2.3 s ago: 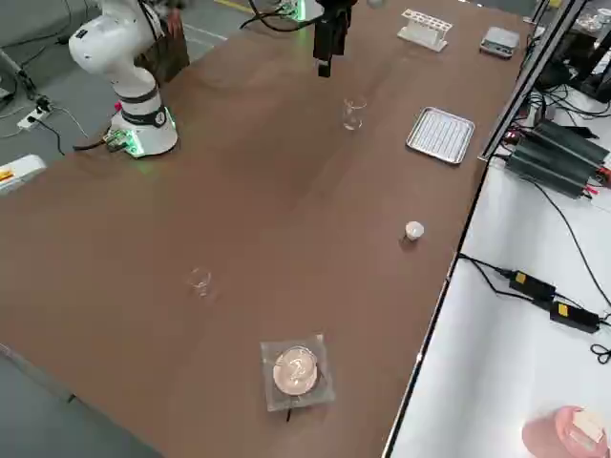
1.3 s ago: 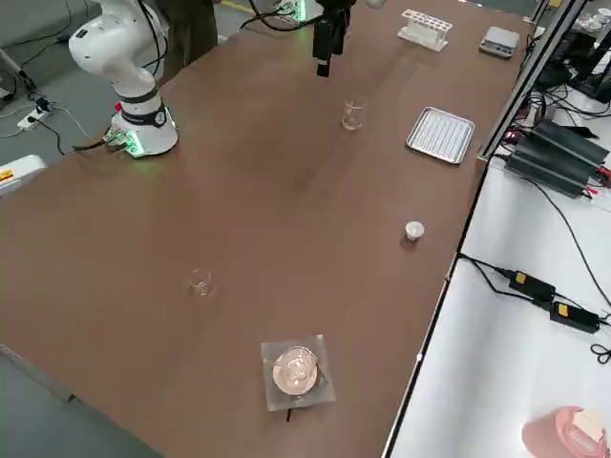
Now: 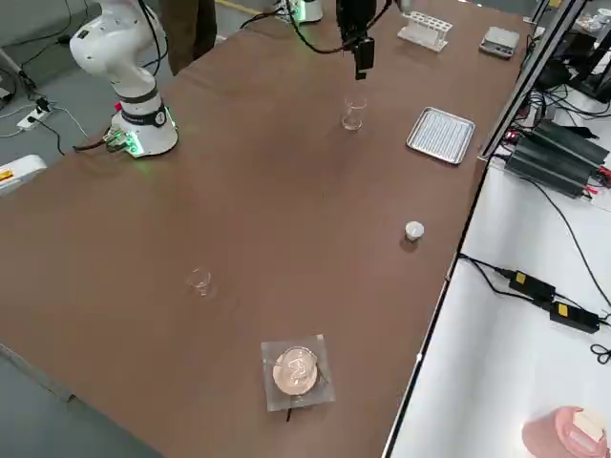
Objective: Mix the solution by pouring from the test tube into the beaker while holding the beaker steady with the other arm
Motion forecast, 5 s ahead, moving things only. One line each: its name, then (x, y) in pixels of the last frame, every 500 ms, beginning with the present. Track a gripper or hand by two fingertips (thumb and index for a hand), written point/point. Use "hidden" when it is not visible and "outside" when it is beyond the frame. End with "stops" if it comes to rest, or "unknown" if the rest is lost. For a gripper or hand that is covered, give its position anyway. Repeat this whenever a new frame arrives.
left gripper: (360, 79)/(368, 67) (375, 105)/(375, 88) (389, 130)/(381, 110) (385, 148)/(368, 127) (376, 150)/(353, 131) (367, 143)/(341, 128) (365, 139)/(338, 125) (363, 136)/(337, 122) (362, 132)/(335, 119) stops
right gripper: outside outside outside (427, 3)/(445, 10) (425, 5)/(444, 12) (422, 9)/(442, 14) (422, 11)/(440, 16) (421, 12)/(438, 17) (421, 14)/(436, 19) (422, 16)/(431, 18) (423, 16)/(428, 18)

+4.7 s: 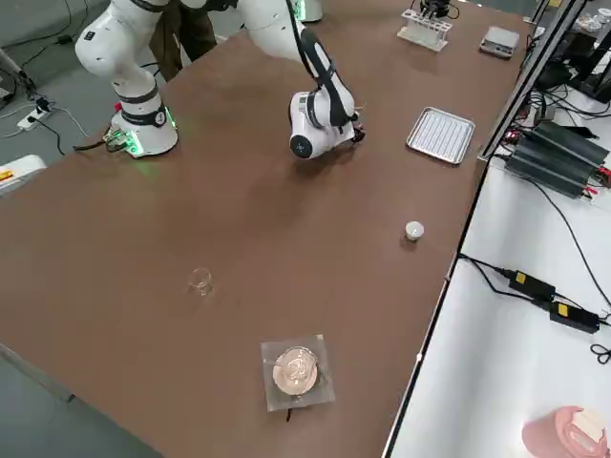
clear glass test tube: (425, 24) (425, 24) (426, 19) (427, 14) (429, 6) hidden hidden hidden hidden hidden (431, 23)
right gripper: (423, 16)/(429, 18) (423, 16)/(428, 18) (425, 11)/(430, 13) (427, 7)/(432, 9) (429, 2)/(434, 3) outside outside outside outside outside (428, 19)/(433, 21)

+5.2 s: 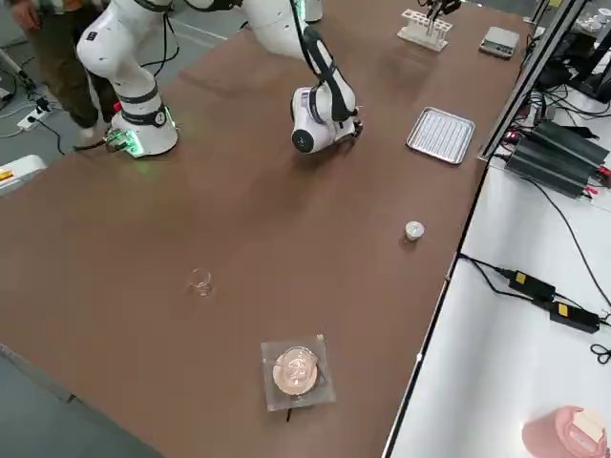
clear glass test tube: (431, 23) (416, 35) (401, 47) (387, 59) (379, 69) (377, 76) (374, 82) (372, 86) stops
right gripper: (428, 19)/(433, 21) (413, 32)/(419, 34) (398, 45)/(405, 47) (385, 58)/(391, 61) (376, 69)/(383, 72) (374, 75)/(380, 79) (371, 81)/(377, 86) (369, 84)/(375, 89) stops

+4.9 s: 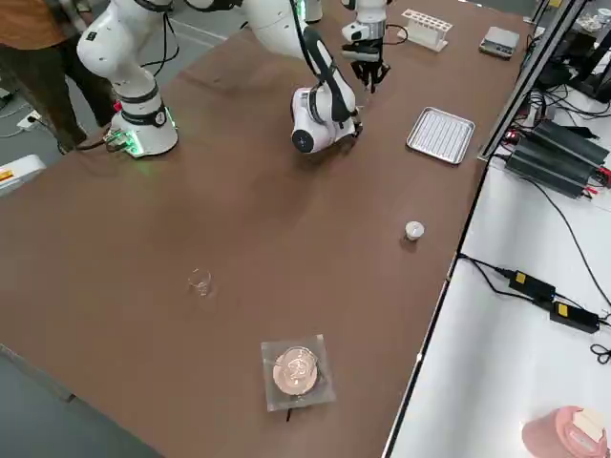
clear glass test tube: (370, 88) (372, 86) (373, 85) (374, 83) (376, 81) (377, 79) (377, 78) (375, 79) (385, 71) (413, 50) (441, 30)
right gripper: (367, 87)/(372, 93) (368, 86)/(374, 93) (369, 85)/(375, 92) (370, 84)/(376, 91) (371, 83)/(376, 89) (373, 81)/(377, 88) (372, 81)/(377, 88) (371, 81)/(375, 88) (381, 73)/(386, 79) (409, 51)/(415, 56) (437, 30)/(444, 33)
bystander's hand: outside outside outside outside outside outside outside outside (51, 18)/(48, 29) (46, 31)/(43, 40) (42, 44)/(38, 52)

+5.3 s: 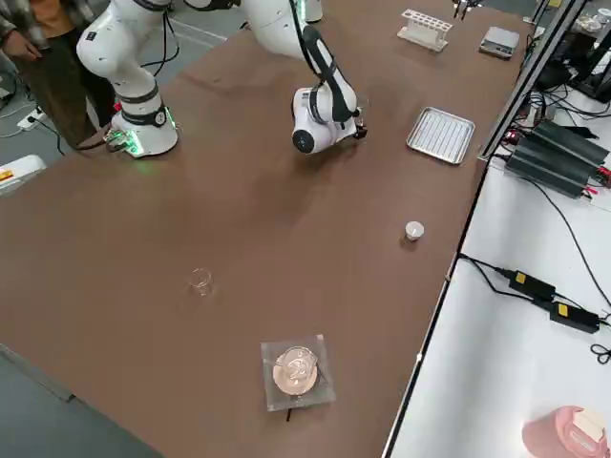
left gripper: (366, 127)/(339, 114) (366, 131)/(339, 117) (366, 135)/(340, 121) (375, 140)/(355, 122) (384, 144)/(370, 123) (394, 145)/(389, 123) (398, 142)/(402, 122) (376, 139)/(385, 117) (360, 130)/(372, 107) (351, 115)/(364, 91) (343, 100)/(357, 77)
bystander's hand: (39, 52)/(34, 59) (48, 47)/(44, 55) (57, 43)/(54, 51) outside outside outside (171, 24)/(167, 33) outside outside outside outside

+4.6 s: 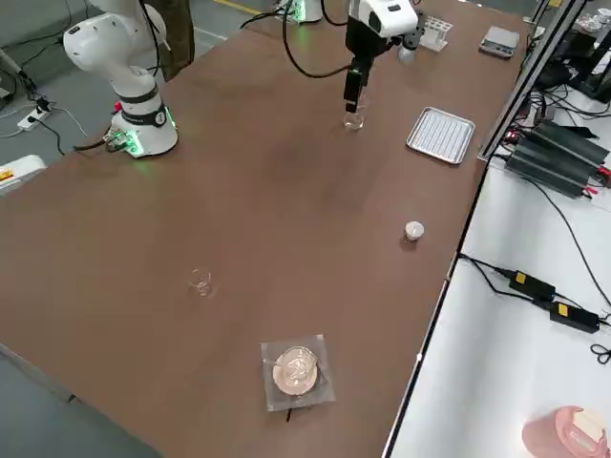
clear glass test tube: hidden hidden hidden (427, 9) (426, 14) (426, 18) (425, 21) stops
left gripper: (349, 112)/(363, 88) (342, 97)/(356, 74) (334, 83)/(348, 61) (327, 71)/(343, 49) stops
right gripper: outside outside outside (428, 1)/(432, 3) (427, 6)/(432, 8) (426, 11)/(432, 13) (424, 13)/(432, 16) (422, 16)/(432, 19) outside outside outside

